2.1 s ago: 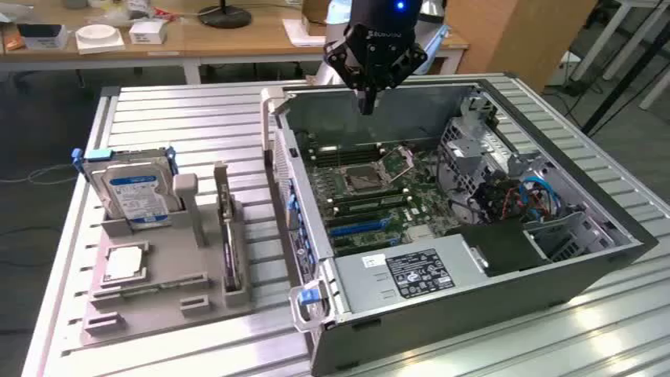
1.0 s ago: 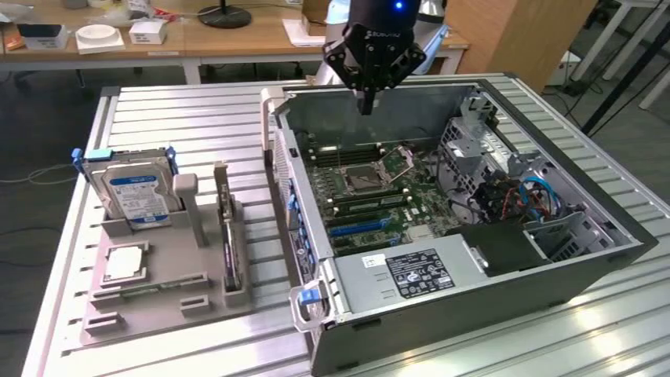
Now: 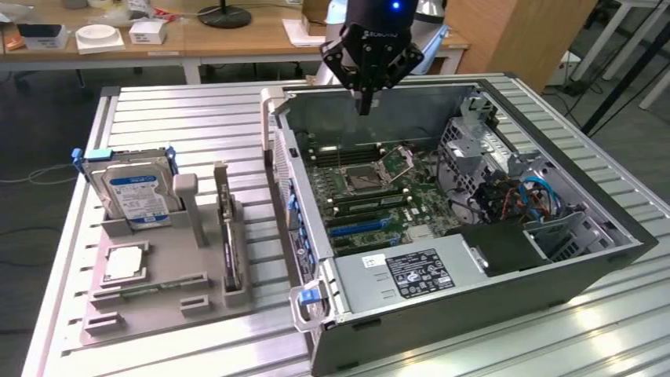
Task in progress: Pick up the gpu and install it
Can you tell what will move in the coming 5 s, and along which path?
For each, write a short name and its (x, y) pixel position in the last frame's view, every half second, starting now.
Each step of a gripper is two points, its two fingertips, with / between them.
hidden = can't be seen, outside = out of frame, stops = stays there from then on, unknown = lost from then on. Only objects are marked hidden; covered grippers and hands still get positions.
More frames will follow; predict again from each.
gripper: (361, 112)/(361, 112) (360, 112)/(360, 112) (358, 112)/(358, 112) (357, 112)/(357, 112) (356, 113)/(355, 113) (355, 113)/(354, 113) (354, 113)/(353, 113) (352, 113)/(352, 113) stops

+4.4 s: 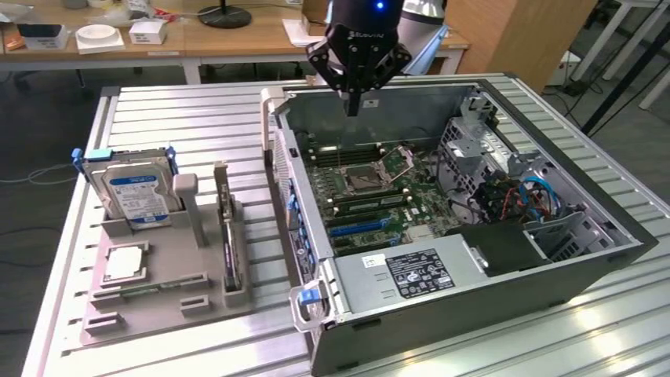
gripper: (350, 113)/(350, 113) (348, 113)/(348, 113) (346, 114)/(346, 114) (344, 114)/(344, 114) (342, 114)/(342, 114) (341, 114)/(340, 114) (339, 114)/(338, 114) (337, 114)/(337, 114) stops

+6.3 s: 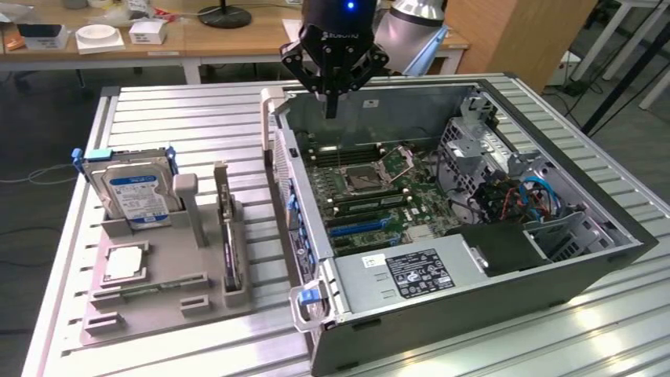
gripper: (329, 115)/(328, 115) (327, 115)/(327, 115) (326, 116)/(326, 116) (324, 116)/(324, 116) (321, 116)/(321, 116) (317, 116)/(317, 116) (314, 117)/(314, 117) (310, 117)/(310, 117) (306, 118)/(305, 118) (302, 118)/(302, 118) (298, 118)/(298, 118)

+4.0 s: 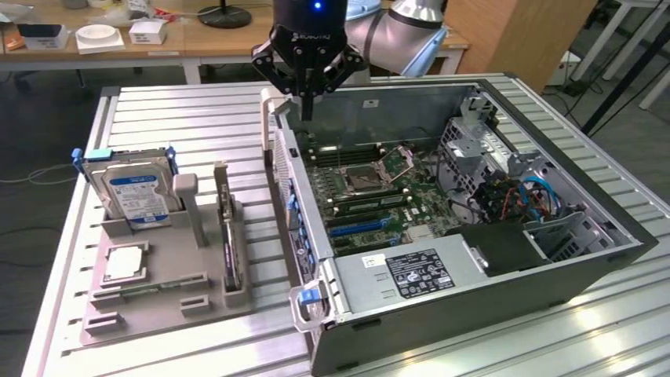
gripper: (306, 118)/(305, 118) (302, 118)/(302, 118) (298, 118)/(298, 118) (294, 119)/(294, 119) (291, 119)/(291, 119) (288, 120)/(288, 120) (286, 120)/(286, 120) (284, 120)/(283, 120) (282, 120)/(281, 120) stops

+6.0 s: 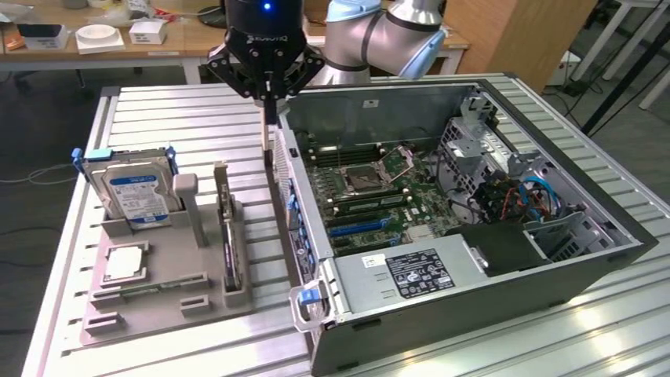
gripper: (271, 121)/(271, 121) (269, 122)/(268, 122) (266, 122)/(265, 122) (263, 122)/(263, 122) (260, 123)/(259, 123) (256, 123)/(255, 123) (251, 124)/(251, 124) (246, 124)/(246, 124) (241, 125)/(241, 125) (237, 125)/(236, 125) (236, 125)/(235, 125)

